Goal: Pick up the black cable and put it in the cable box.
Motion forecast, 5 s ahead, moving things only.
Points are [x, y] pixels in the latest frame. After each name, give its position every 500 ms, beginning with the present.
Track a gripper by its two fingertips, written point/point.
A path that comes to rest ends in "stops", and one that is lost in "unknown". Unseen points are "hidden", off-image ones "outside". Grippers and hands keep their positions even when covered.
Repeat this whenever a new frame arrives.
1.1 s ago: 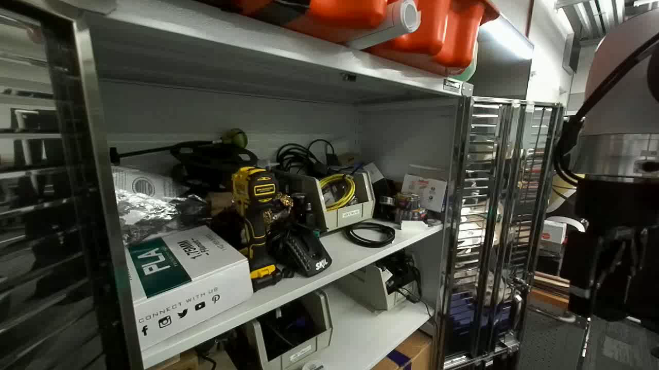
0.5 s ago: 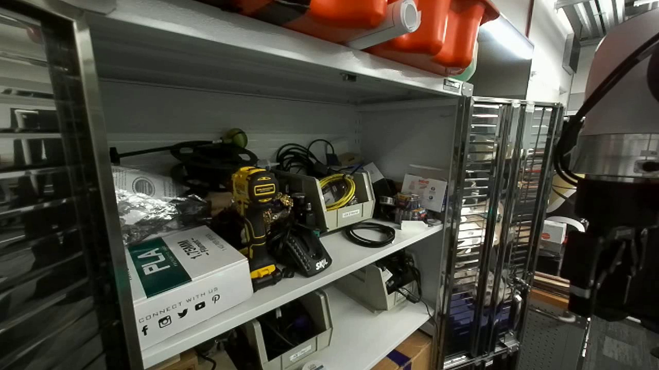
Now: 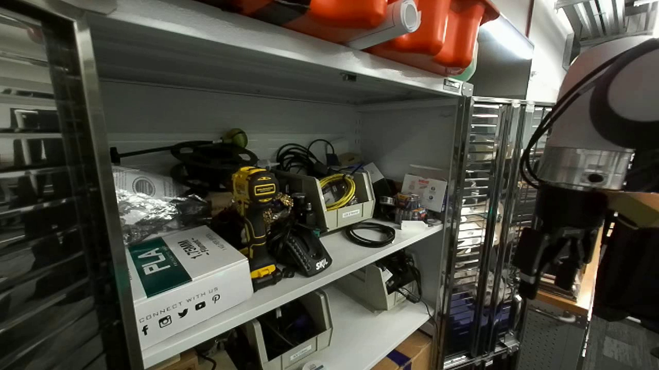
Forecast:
coiled black cable: [370, 234] [370, 234] [370, 234] [370, 234] [370, 234] [370, 235] [373, 237] [385, 239] [401, 228] [389, 203] [370, 192]
gripper: [562, 287]/[529, 297] [493, 255]/[462, 260] [441, 235]/[413, 238] [407, 222]/[381, 224] [404, 231]/[378, 234] [405, 240]/[385, 242] [399, 241]/[392, 242] [414, 246]/[407, 247] [433, 227]/[427, 229] [421, 204]/[414, 206] [383, 185]/[376, 185]

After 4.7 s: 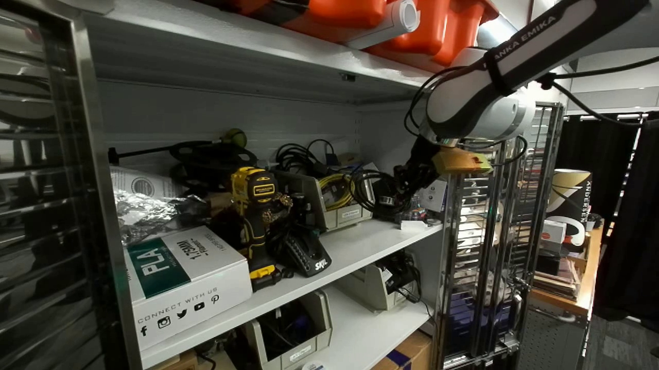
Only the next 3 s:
coiled black cable: [378, 192] [364, 191] [349, 191] [338, 190] stops
gripper: [406, 199]/[400, 200] [373, 181]/[366, 181] [357, 189]/[351, 188] [354, 192]/[341, 190] [372, 187]/[346, 183] [426, 227]/[396, 226] [543, 251]/[514, 253]

